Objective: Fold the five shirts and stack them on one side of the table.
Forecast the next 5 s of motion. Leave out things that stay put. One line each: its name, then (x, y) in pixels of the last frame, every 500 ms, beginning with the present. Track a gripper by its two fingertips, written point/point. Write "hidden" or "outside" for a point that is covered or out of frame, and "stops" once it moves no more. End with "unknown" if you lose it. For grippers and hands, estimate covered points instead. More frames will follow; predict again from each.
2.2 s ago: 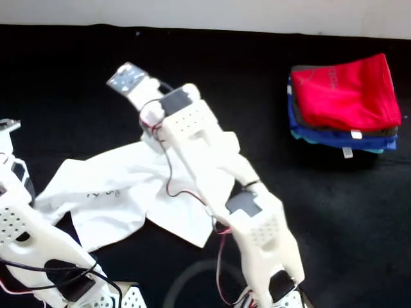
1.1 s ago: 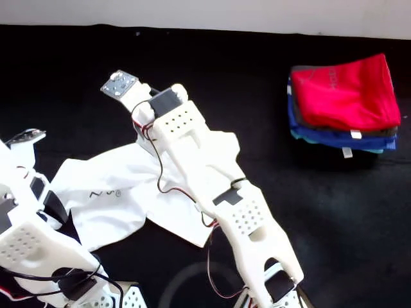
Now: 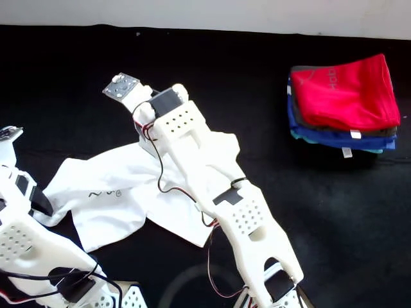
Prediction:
white printed T-shirt: (145, 189) (145, 186) (145, 187) (145, 187) (146, 180) (156, 141) (157, 115) (151, 115) (147, 120) (144, 124) (109, 167)
left gripper: (52, 214)/(33, 214) (45, 203)/(39, 206) (52, 204)/(47, 207) (53, 205)/(48, 207) (56, 194)/(51, 197) (49, 151)/(43, 153) (36, 128)/(30, 128) (27, 122)/(20, 122) (20, 111)/(13, 111) (13, 99)/(6, 101) (15, 126)/(8, 127)
right gripper: (158, 149)/(171, 140) (157, 131)/(163, 127) (162, 142)/(174, 135) (163, 149)/(170, 144) (173, 125)/(179, 122) (213, 72)/(219, 69) (241, 35)/(248, 32) (262, 23)/(269, 21) (290, 17)/(297, 15) (317, 12)/(324, 10) (240, 64)/(252, 60)

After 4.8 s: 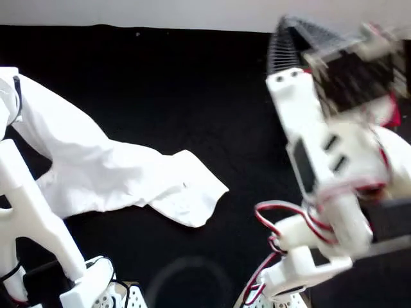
white printed T-shirt: (107, 164) (112, 172) (114, 173) (133, 166) (165, 149) (180, 140) (178, 140) (175, 140) (175, 137) (179, 130) (185, 123)
left gripper: (13, 108)/(6, 109) (18, 152)/(12, 154) (24, 164)/(17, 166) (38, 168)/(32, 170) (57, 176)/(51, 177) (68, 169)/(62, 171) (63, 160)/(57, 162) (53, 157)/(47, 159) (53, 157)/(47, 159) (58, 154)/(52, 156) (64, 150)/(58, 152)
right gripper: (282, 19)/(289, 17) (178, 132)/(196, 124) (152, 182)/(166, 171) (190, 168)/(198, 163) (241, 130)/(247, 128) (256, 97)/(271, 95) (216, 128)/(234, 122) (159, 190)/(171, 180) (168, 181)/(175, 176) (210, 147)/(216, 144) (259, 107)/(266, 104)

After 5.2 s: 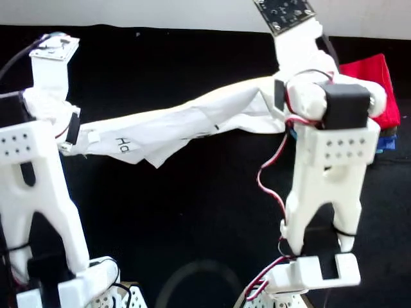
white printed T-shirt: (187, 121) (200, 124) (213, 128) (211, 137) (218, 170) (204, 166) (190, 143) (187, 150) (187, 161) (188, 167) (191, 175)
left gripper: (67, 149)/(60, 150) (53, 133)/(47, 132) (40, 117)/(33, 114) (44, 122)/(37, 120) (27, 146)/(19, 140) (43, 124)/(35, 121) (68, 95)/(61, 94) (85, 107)/(79, 107) (95, 127)/(90, 128) (92, 144)/(87, 145) (95, 176)/(90, 176)
right gripper: (279, 91)/(286, 89) (306, 76)/(314, 72) (333, 60)/(342, 55) (336, 54)/(348, 47) (367, 114)/(383, 103) (315, 68)/(325, 63) (268, 41)/(276, 39) (251, 73)/(258, 71) (243, 109)/(250, 107) (249, 119)/(255, 117) (258, 142)/(264, 140)

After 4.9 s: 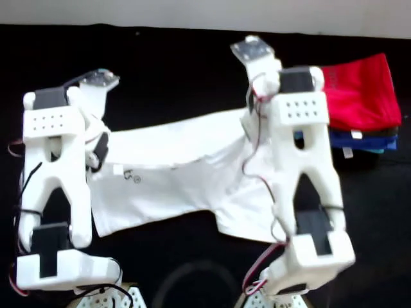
white printed T-shirt: (191, 175) (193, 177) (195, 180) (196, 181) (196, 181) (196, 181) (193, 170) (190, 156) (187, 145) stops
left gripper: (94, 171)/(89, 171) (101, 196)/(95, 195) (109, 221)/(101, 219) (110, 211)/(103, 209) (110, 194)/(102, 191) (110, 176)/(102, 174) (108, 160)/(100, 158) (104, 144)/(97, 144) (101, 133)/(94, 133) (103, 154)/(94, 153) (108, 183)/(95, 183)
right gripper: (256, 135)/(263, 133) (264, 171)/(271, 169) (273, 207)/(280, 205) (270, 201)/(278, 199) (266, 185)/(273, 183) (261, 169)/(268, 166) (255, 148)/(262, 146) (249, 127)/(256, 125) (242, 109)/(251, 107) (231, 102)/(246, 97) (222, 106)/(237, 100)

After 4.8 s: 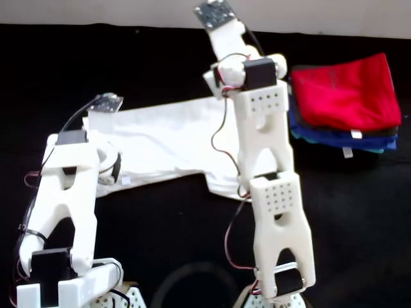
left gripper: (111, 184)/(98, 184) (103, 181)/(91, 182) (103, 182)/(92, 182) (99, 183)/(90, 183) (98, 186)/(91, 186) stops
right gripper: (224, 91)/(240, 85) (218, 128)/(234, 122) (233, 171)/(248, 165) (243, 190)/(257, 184) (257, 202)/(271, 197) (261, 192)/(275, 189) (266, 194)/(278, 190) (271, 199)/(281, 196) (270, 188)/(282, 184) (249, 196)/(263, 191) (247, 201)/(255, 197)

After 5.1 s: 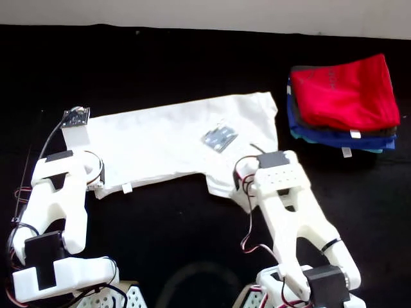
white printed T-shirt: (187, 145) (186, 144) (185, 142) (181, 137) (177, 134) (176, 133) (176, 134) (177, 136) stops
right gripper: (247, 201)/(254, 198) (242, 196)/(248, 192) (248, 182)/(254, 179) (250, 146)/(256, 144) (239, 114)/(246, 111) (227, 105)/(238, 102) (193, 131)/(205, 125) (175, 149)/(185, 144) (178, 146)/(187, 141) (221, 129)/(230, 126) (216, 126)/(225, 122)

